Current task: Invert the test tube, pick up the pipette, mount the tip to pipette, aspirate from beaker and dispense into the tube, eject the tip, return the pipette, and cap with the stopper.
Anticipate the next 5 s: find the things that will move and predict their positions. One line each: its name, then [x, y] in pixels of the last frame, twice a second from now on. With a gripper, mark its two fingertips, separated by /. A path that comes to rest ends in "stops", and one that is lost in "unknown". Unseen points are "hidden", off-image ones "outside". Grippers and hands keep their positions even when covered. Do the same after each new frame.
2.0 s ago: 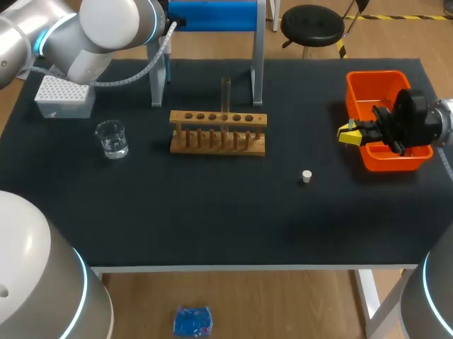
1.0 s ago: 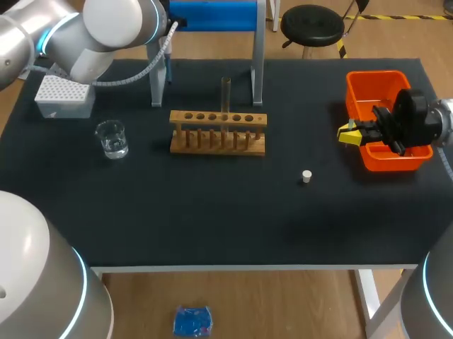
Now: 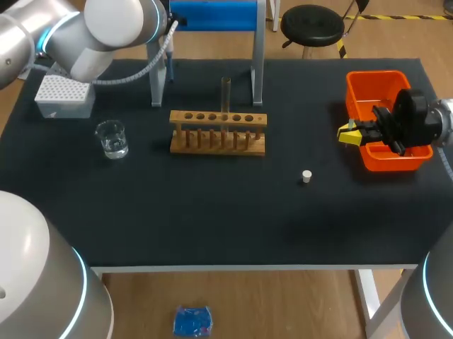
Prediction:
white and blue pipette: [168, 35] [166, 26] [171, 20] [170, 17] [174, 31] [176, 33] [178, 31] [194, 20] [216, 16] [236, 20] [243, 35]
robot's left gripper: [162, 20]/[171, 20] [160, 10]/[169, 10] [165, 3]/[175, 4] outside [174, 13]/[182, 16] [178, 31]/[185, 35] [176, 25]/[183, 30] [202, 1]/[207, 8] outside/[226, 2] outside/[247, 6] [249, 13]/[254, 20]

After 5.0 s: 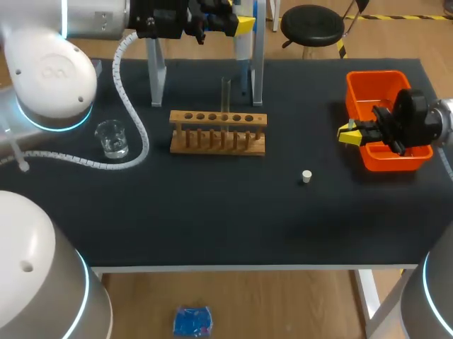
white and blue pipette: [243, 35] [243, 40] [242, 42] stops
translucent blue pipette tip: [349, 132] [349, 132] [349, 132] [349, 132] [344, 131] [331, 129] [309, 126] [282, 125] [261, 124] [248, 119] [243, 116]
robot's left gripper: [249, 13]/[254, 20] [248, 18]/[253, 26] [247, 24]/[252, 31] stops
robot's right gripper: [337, 136]/[336, 134] [337, 136]/[336, 134] [337, 136]/[336, 134] [337, 136]/[336, 134] [337, 136]/[336, 134] [334, 137]/[333, 135] [298, 131]/[298, 129] [270, 126]/[269, 124] [249, 126]/[248, 124] [235, 120]/[235, 118] [232, 117]/[231, 115]

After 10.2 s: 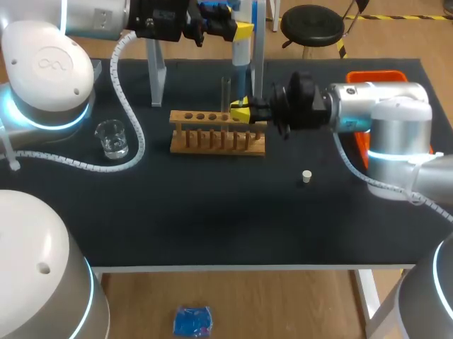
white and blue pipette: [241, 40] [242, 42] [241, 44] [241, 44] [221, 47] [186, 54] [151, 60] [114, 66] [92, 67] [86, 64] [86, 58]
translucent blue pipette tip: [240, 113] [241, 112] [239, 115] [239, 115] [221, 118] [192, 123] [162, 127] [131, 127] [113, 126] [107, 124] [105, 118]
robot's left gripper: [248, 20]/[252, 28] [248, 22]/[252, 29] [247, 23]/[252, 31] [247, 23]/[252, 31] [247, 23]/[252, 31] [236, 26]/[240, 34] [171, 43]/[172, 51] [110, 51]/[110, 58] [95, 53]/[96, 60] [89, 49]/[90, 56] [90, 42]/[90, 49]
robot's right gripper: [228, 111]/[227, 109] [230, 108]/[229, 101] [239, 128]/[233, 99] [263, 151]/[257, 124] stops

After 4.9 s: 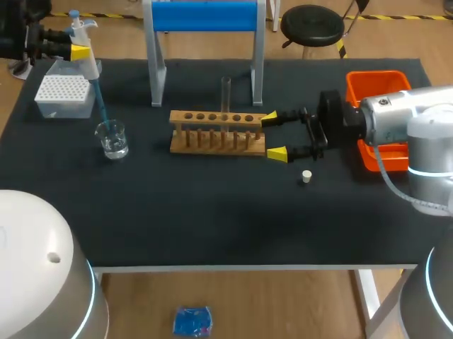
robot's right gripper: [265, 153]/[258, 125] [265, 153]/[258, 125] [264, 153]/[258, 125] [247, 163]/[242, 134] [202, 168]/[205, 139] [175, 175]/[182, 146] [155, 179]/[164, 150] [148, 172]/[157, 144] [145, 169]/[155, 141] stops

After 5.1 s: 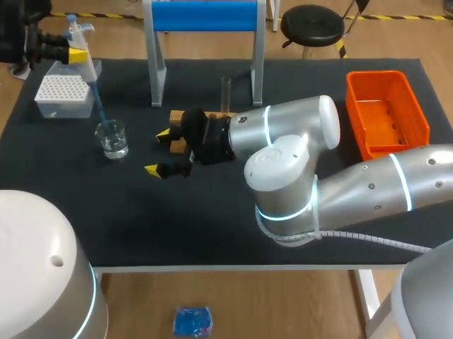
white and blue pipette: [84, 61] [91, 68] [91, 73] [90, 77] [90, 78] stops
translucent blue pipette tip: [104, 121] [111, 125] [112, 128] [110, 130] stops
robot's left gripper: [87, 46]/[87, 53] [95, 55]/[95, 61] [94, 60]/[94, 66] [92, 64]/[93, 70] stops
robot's right gripper: [145, 169]/[155, 141] [145, 169]/[155, 141] [145, 169]/[155, 141] [145, 169]/[155, 141] [145, 169]/[155, 141] [145, 169]/[154, 141] [145, 169]/[154, 141] [145, 169]/[154, 141] [146, 157]/[160, 128] [148, 119]/[160, 86] [144, 81]/[152, 50]

